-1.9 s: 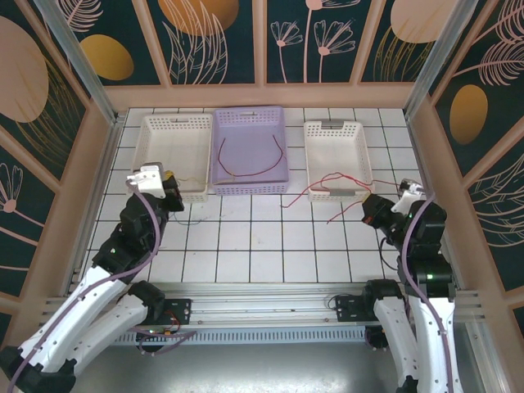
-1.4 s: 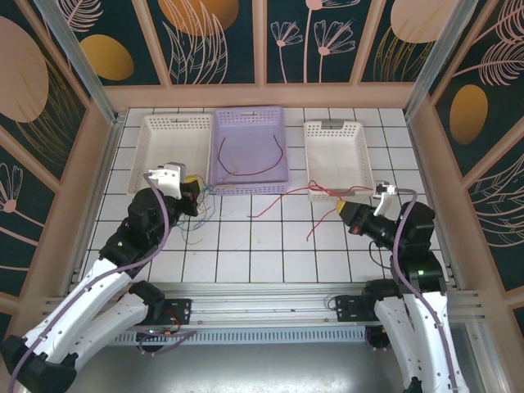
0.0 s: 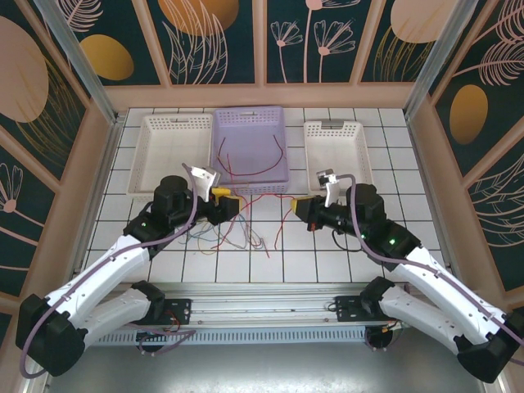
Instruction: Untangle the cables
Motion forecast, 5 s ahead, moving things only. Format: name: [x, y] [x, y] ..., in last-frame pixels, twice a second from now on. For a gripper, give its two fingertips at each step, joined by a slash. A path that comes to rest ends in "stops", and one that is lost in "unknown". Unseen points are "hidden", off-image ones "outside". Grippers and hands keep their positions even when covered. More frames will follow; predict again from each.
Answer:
red cable: [242, 211] [248, 246] [242, 227] [241, 218] [243, 211] [243, 205] [240, 201] [242, 199] [234, 191] [231, 172] [241, 139]
red cable: [260, 215] [259, 214] [262, 195] [265, 180] [268, 169] [270, 165] [273, 163] [279, 158] [296, 157] [310, 166] [324, 173]
robot's left gripper: [230, 192]/[241, 199] [236, 193]/[247, 202] [237, 193]/[247, 203] [230, 199]/[239, 208] [237, 216]/[245, 222] [234, 213]/[248, 218] [238, 211]/[240, 211] [238, 207]/[238, 207] [226, 202]/[226, 202] [224, 182]/[224, 182] [241, 143]/[241, 143]
robot's right gripper: [293, 202]/[293, 202] [289, 202]/[289, 202] [292, 180]/[292, 180] [295, 165]/[295, 165] [300, 155]/[300, 155] [299, 151]/[299, 151] [298, 152]/[298, 152] [301, 150]/[301, 150] [334, 153]/[334, 153] [347, 169]/[347, 169] [364, 180]/[364, 180]

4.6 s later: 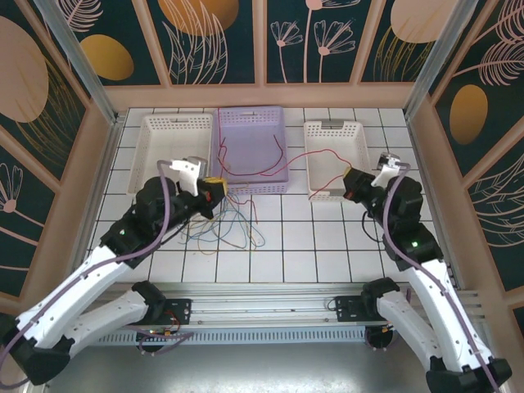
red cable: [231, 169] [244, 131] [242, 125] [241, 126] [241, 138] [242, 143] stops
red cable: [312, 168] [327, 174] [327, 186] [326, 193] [326, 195] [326, 195] [326, 195] [325, 194] [320, 186] [287, 161] [254, 153]
robot's left gripper: [225, 181]/[225, 181] [241, 141]/[241, 141] [241, 125]/[241, 125] [246, 132]/[246, 132] [250, 146]/[250, 146] [254, 160]/[254, 160] [256, 155]/[263, 156] [248, 128]/[274, 135] [200, 121]/[233, 125] [161, 149]/[196, 147] [151, 149]/[186, 145]
robot's right gripper: [348, 169]/[348, 169] [364, 181]/[364, 181] [365, 191]/[365, 191] [363, 196]/[363, 196] [363, 198]/[363, 198] [363, 198]/[363, 198] [363, 198]/[363, 198] [363, 198]/[363, 198] [354, 188]/[354, 188] [309, 156]/[309, 156] [276, 133]/[276, 133]

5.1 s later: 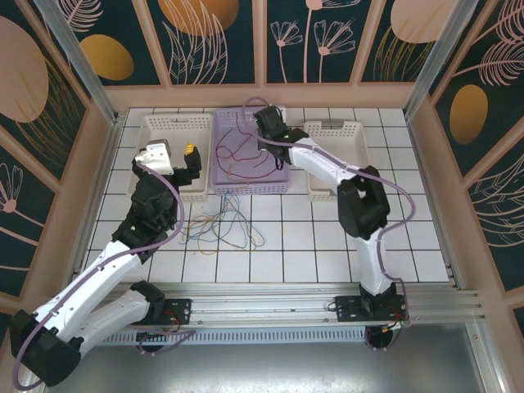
yellow cable: [211, 226] [211, 226] [211, 226] [211, 226] [211, 226] [212, 226] [216, 225] [232, 225] [248, 225] [257, 224] [263, 221]
yellow cable: [219, 233] [219, 233] [219, 233] [219, 233] [219, 233] [219, 233] [224, 233] [239, 234] [254, 235] [263, 234] [268, 231]
blue cable: [224, 219] [224, 219] [224, 219] [224, 219] [224, 219] [224, 219] [227, 217] [242, 214] [259, 212] [268, 211] [273, 205]
blue cable: [233, 229] [233, 229] [233, 229] [233, 229] [233, 229] [233, 228] [236, 226] [249, 222] [265, 218] [274, 217] [279, 210]
blue cable: [209, 229] [209, 229] [209, 229] [209, 229] [209, 229] [209, 229] [214, 228] [232, 227] [251, 226] [260, 225] [268, 219]
robot's left gripper: [151, 150]/[187, 145] [152, 150]/[188, 145] [152, 150]/[188, 145] [153, 150]/[188, 145] [151, 150]/[187, 145] [151, 150]/[187, 145] [154, 150]/[190, 146] [171, 149]/[205, 148] [222, 178]/[244, 183] [238, 202]/[250, 208] [256, 225]/[264, 233]
robot's right gripper: [274, 135]/[274, 135] [272, 147]/[272, 147] [267, 150]/[275, 149] [241, 149]/[257, 147] [234, 218]/[249, 212] [233, 207]/[246, 203] [238, 214]/[238, 214] [252, 210]/[252, 210] [273, 201]/[273, 201] [279, 204]/[279, 204] [282, 197]/[282, 197]

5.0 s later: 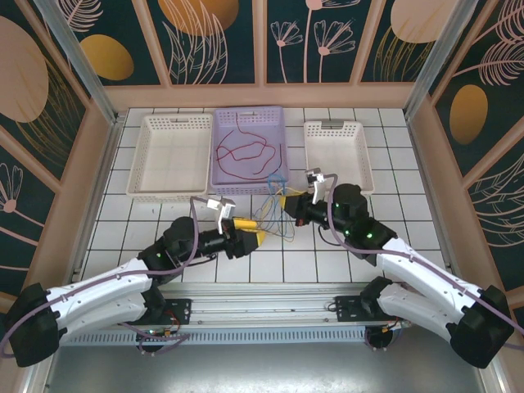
yellow cable: [263, 221] [264, 220] [261, 220] [259, 219] [258, 219] [256, 217] [241, 203] [205, 187] [171, 164] [174, 159] [166, 153]
yellow cable: [268, 231] [268, 231] [267, 233] [266, 234] [266, 235] [268, 237] [266, 247] stops
blue cable: [273, 205] [273, 204] [271, 208] [268, 210] [268, 210] [272, 207] [274, 207] [278, 211] [282, 212] [285, 215] [286, 216]
blue cable: [279, 210] [280, 210] [278, 214] [275, 216] [275, 215] [280, 215] [291, 219] [297, 222] [300, 223] [300, 222] [300, 218]
blue cable: [268, 219] [269, 219] [267, 222] [265, 223] [265, 223] [269, 225] [279, 230] [276, 231] [277, 232] stops
robot's left gripper: [256, 224]/[264, 233] [247, 220]/[262, 227] [257, 217]/[269, 224] [261, 219]/[267, 222] [262, 219]/[262, 219] [257, 217]/[257, 217] [227, 210]/[227, 210] [198, 197]/[198, 197] [152, 181]/[152, 181] [156, 171]/[156, 171] [162, 157]/[162, 157]
robot's right gripper: [282, 198]/[282, 198] [283, 197]/[283, 197] [279, 201]/[279, 201] [276, 203]/[276, 203] [276, 203]/[276, 203] [281, 201]/[281, 201] [294, 209]/[294, 209] [300, 214]/[300, 214] [308, 214]/[308, 214] stops

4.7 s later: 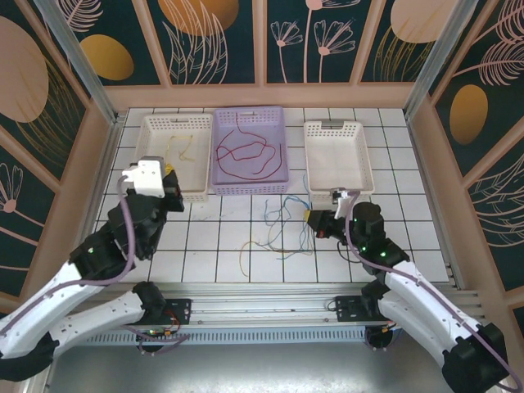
yellow cable: [175, 157] [163, 151] [173, 154] [177, 160] stops
blue cable: [286, 215] [286, 216] [282, 221] [278, 228] [278, 227] [277, 226] [275, 224] [274, 222] [270, 218] [266, 218] [260, 219]
blue cable: [300, 221] [300, 217] [297, 221] [292, 230] [292, 228] [292, 228] [290, 226] [289, 224] [287, 222] [282, 224] [275, 226]
blue cable: [280, 233] [281, 232] [277, 237] [271, 245] [273, 243] [272, 243] [270, 241] [269, 238] [268, 233] stops
robot's left gripper: [168, 166]/[168, 166] [161, 153]/[161, 153] [175, 155]/[175, 155] [178, 157]/[181, 156] [171, 152]/[187, 147] [185, 158]/[204, 153] [232, 206]/[246, 208] [254, 225]/[265, 233] [259, 226]/[260, 226] [251, 216]/[251, 216] [247, 211]/[247, 211]
robot's right gripper: [306, 212]/[306, 212] [305, 208]/[305, 208] [299, 212]/[299, 212] [295, 219]/[295, 219] [295, 217]/[295, 217] [293, 217]/[293, 217] [291, 214]/[291, 214] [289, 212]/[289, 212] [287, 213]/[287, 213] [295, 210]/[297, 210] [286, 217]/[293, 214]

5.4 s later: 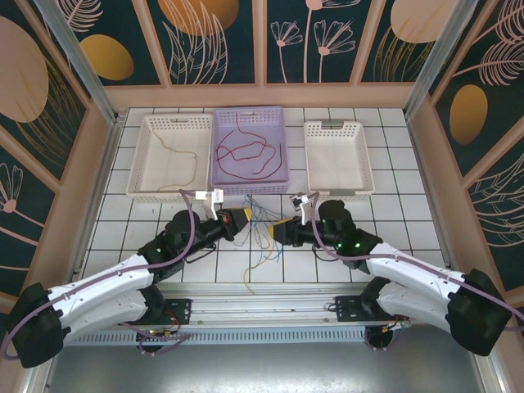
yellow cable: [260, 257] [260, 257] [260, 258] [259, 258] [256, 256] [256, 256] [256, 256] [258, 255] [265, 245] [254, 250] [207, 255]
blue cable: [255, 219] [255, 225] [257, 227] [257, 225] [254, 225] [255, 226] [255, 226] [253, 222] [224, 205] [176, 181] [169, 196]
blue cable: [269, 228] [269, 228] [268, 228] [267, 228] [265, 225] [266, 225] [266, 225] [269, 223] [298, 217] [310, 218] [326, 204]
blue cable: [262, 233] [263, 235] [263, 239] [262, 238] [259, 237] [259, 238] [259, 239] [260, 239] [263, 231] [250, 235] [204, 241]
robot's left gripper: [250, 210]/[250, 210] [256, 213]/[256, 213] [257, 216]/[257, 216] [255, 215]/[255, 215] [255, 214]/[255, 214] [255, 214]/[255, 214] [256, 215]/[256, 215] [252, 214]/[252, 214] [205, 194]/[205, 194] [146, 165]/[146, 165] [154, 160]/[154, 160]
robot's right gripper: [269, 229]/[275, 226] [265, 218]/[270, 215] [259, 218]/[262, 216] [258, 216]/[259, 215] [261, 216]/[267, 213] [260, 219]/[264, 217] [259, 217]/[263, 215] [267, 211]/[267, 211] [329, 207]/[329, 207] [346, 213]/[346, 213] [362, 195]/[362, 195]

